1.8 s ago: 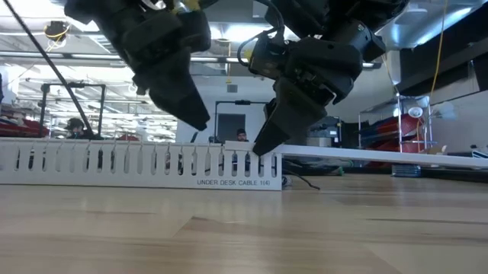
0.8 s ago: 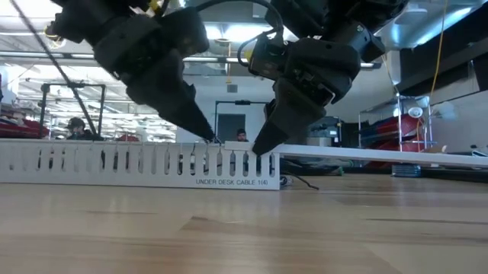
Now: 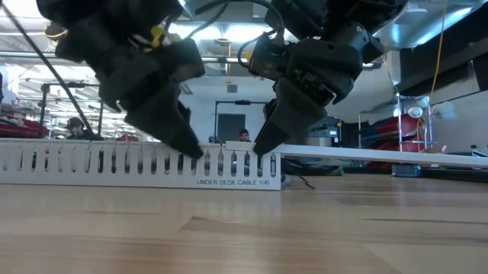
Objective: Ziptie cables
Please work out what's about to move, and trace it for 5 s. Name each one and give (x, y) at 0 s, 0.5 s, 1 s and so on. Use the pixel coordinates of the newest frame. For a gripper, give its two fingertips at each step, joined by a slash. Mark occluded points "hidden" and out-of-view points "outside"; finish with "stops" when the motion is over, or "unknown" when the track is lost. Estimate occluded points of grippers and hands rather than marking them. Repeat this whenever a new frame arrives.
long white duct cover: (358, 155) (354, 154) (350, 153) (343, 151) (333, 149) (329, 149) (329, 149) (329, 149) (333, 149) stops
black cable bundle: (181, 161) (177, 160) (173, 159) (170, 159) (171, 159) (172, 160) (172, 160) (172, 160) (178, 160) stops
robot's left gripper: (204, 159)/(199, 157) (208, 176)/(204, 176) (207, 176)/(204, 176) (208, 175)/(204, 176) (210, 173)/(206, 174) (216, 154)/(213, 150) (158, 126)/(147, 117) (159, 152)/(145, 151) (170, 168)/(160, 169) stops
robot's right gripper: (260, 155)/(254, 160) (254, 150)/(248, 156) (245, 149)/(241, 156) (224, 144)/(224, 153) (201, 148)/(203, 157) (219, 141)/(217, 152) (251, 112)/(240, 124) (238, 104)/(231, 119) (237, 103)/(231, 119) (246, 121)/(237, 134) (248, 148)/(242, 152)

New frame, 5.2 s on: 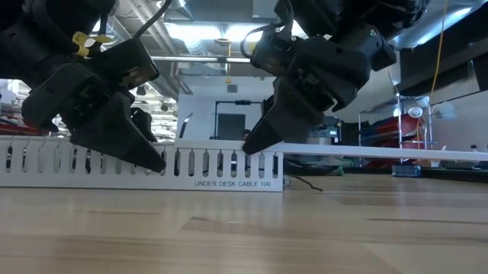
white slotted cable duct: (139, 164) (141, 165) (142, 165) (147, 165) (155, 166) (153, 166) stops
black cable bundle: (181, 160) (182, 160) (182, 161) (185, 162) (191, 162) (189, 162) stops
robot's left gripper: (171, 168)/(163, 169) (170, 168)/(163, 169) (168, 170)/(160, 171) (189, 155)/(183, 153) (155, 146)/(146, 146) (157, 145)/(148, 146) (156, 146)/(149, 146) (158, 144)/(151, 145) (153, 144)/(146, 146) (146, 138)/(138, 139) (143, 128)/(138, 120)
robot's right gripper: (247, 149)/(242, 152) (216, 146)/(216, 152) (197, 150)/(200, 154) (223, 153)/(220, 155) (228, 147)/(222, 147) (224, 143)/(219, 145) stops

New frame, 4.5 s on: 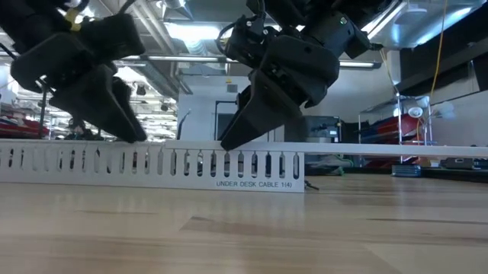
long white duct cover: (329, 149) (328, 149) (328, 149) (329, 149) (335, 148) (335, 148) (334, 148) (319, 147) (305, 146) (295, 147) (293, 148)
black cable bundle: (187, 162) (186, 162) (186, 162) (188, 162) (197, 162) (198, 162) (197, 162) (193, 161) stops
robot's left gripper: (146, 138)/(138, 139) (143, 128)/(138, 120) (145, 143)/(135, 134) (162, 163)/(144, 164) (173, 172)/(163, 174) (173, 172)/(164, 173) (173, 172)/(164, 173) (173, 171)/(164, 173) (175, 170)/(166, 171) (180, 165)/(171, 165) (176, 151)/(166, 149)
robot's right gripper: (225, 144)/(220, 145) (222, 142)/(218, 143) (222, 142)/(218, 143) (221, 141)/(217, 142) (226, 139)/(223, 143) (251, 146)/(246, 148) (250, 153)/(246, 155) (215, 149)/(217, 152) (179, 149)/(186, 153) (166, 146)/(176, 152) (180, 151)/(187, 154)

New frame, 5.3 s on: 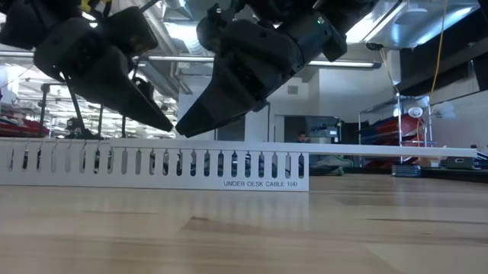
white slotted cable duct: (152, 165) (152, 165) (152, 165) (151, 165) (154, 165) (160, 166) (163, 166) (163, 166) (161, 166) (158, 166) (156, 167)
long white duct cover: (293, 148) (293, 148) (293, 148) (290, 148) (293, 148) (303, 148) (308, 148) (307, 148) (300, 148) (292, 148) (285, 148)
robot's left gripper: (172, 129)/(161, 122) (156, 107)/(144, 94) (107, 115)/(88, 97) (78, 114)/(50, 95) (89, 99)/(59, 84) (124, 14)/outside (135, 128)/(116, 122) (117, 148)/(91, 140) (128, 169)/(108, 172) (123, 174)/(110, 179) (122, 173)/(108, 180)
robot's right gripper: (180, 127)/(185, 133) (179, 124)/(184, 131) (189, 114)/(191, 122) (165, 103)/(174, 116) (201, 151)/(208, 151) (201, 138)/(207, 146) (202, 139)/(206, 145) (202, 139)/(206, 145) (201, 141)/(206, 145) (199, 139)/(205, 143) (220, 138)/(217, 140)

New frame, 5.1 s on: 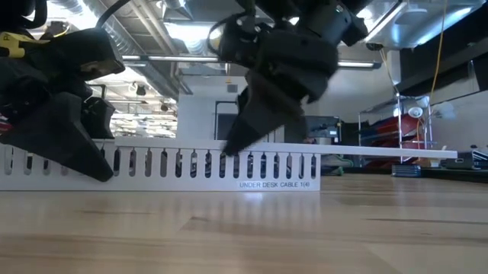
long white duct cover: (285, 148) (284, 148) (268, 146) (262, 146) (261, 147) (264, 147) (269, 147) (272, 147) (272, 147) (264, 147) (235, 145)
black cable bundle: (193, 163) (190, 163) (187, 163) (183, 163) (184, 163) (186, 163) (186, 162) (191, 162) (189, 162) (186, 162) (180, 162)
robot's left gripper: (122, 173)/(108, 180) (121, 174)/(107, 181) (120, 175)/(105, 181) (120, 175)/(105, 181) (118, 177)/(98, 186) (83, 131)/(59, 129) (70, 163)/(39, 159) (82, 168)/(67, 167) (82, 169)/(65, 169) stops
robot's right gripper: (228, 149)/(223, 150) (223, 155)/(220, 156) (189, 147)/(192, 151) (179, 157)/(183, 160) (185, 166)/(191, 167) (200, 177)/(203, 173) (199, 176)/(203, 172) (196, 158)/(201, 162) (206, 144)/(202, 148) (204, 149)/(203, 149) (157, 138)/(164, 143)

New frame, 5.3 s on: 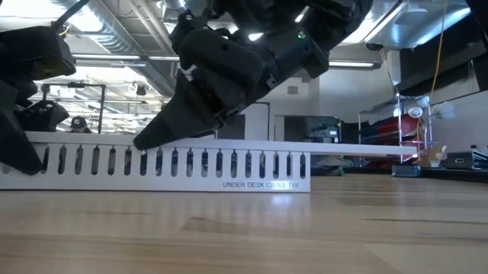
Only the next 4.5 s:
white slotted cable duct: (150, 166) (159, 160) (181, 168) (186, 168) (188, 168) (189, 168) (189, 168) (186, 167) (185, 167) (178, 166)
long white duct cover: (217, 144) (226, 142) (281, 147) (294, 147) (294, 146) (295, 146) (287, 145) (265, 144) (258, 143) (238, 146)
black cable bundle: (177, 162) (189, 158) (212, 163) (217, 164) (218, 164) (220, 164) (219, 163) (214, 163) (211, 163) (205, 164)
robot's left gripper: (81, 169)/(63, 168) (97, 164)/(83, 160) (108, 145)/(86, 139) (85, 142)/(57, 138) (104, 154)/(78, 149) (100, 159)/(81, 157) (99, 160)/(80, 158) (99, 159)/(80, 156) (99, 160)/(80, 157) (109, 159)/(89, 151)
robot's right gripper: (136, 145)/(146, 148) (141, 153)/(155, 154) (211, 113)/(206, 121) (207, 109)/(203, 119) (203, 108)/(204, 120) (228, 134)/(221, 140) (233, 150)/(229, 149) (200, 150)/(203, 150) (182, 147)/(188, 147) (169, 134)/(182, 137)

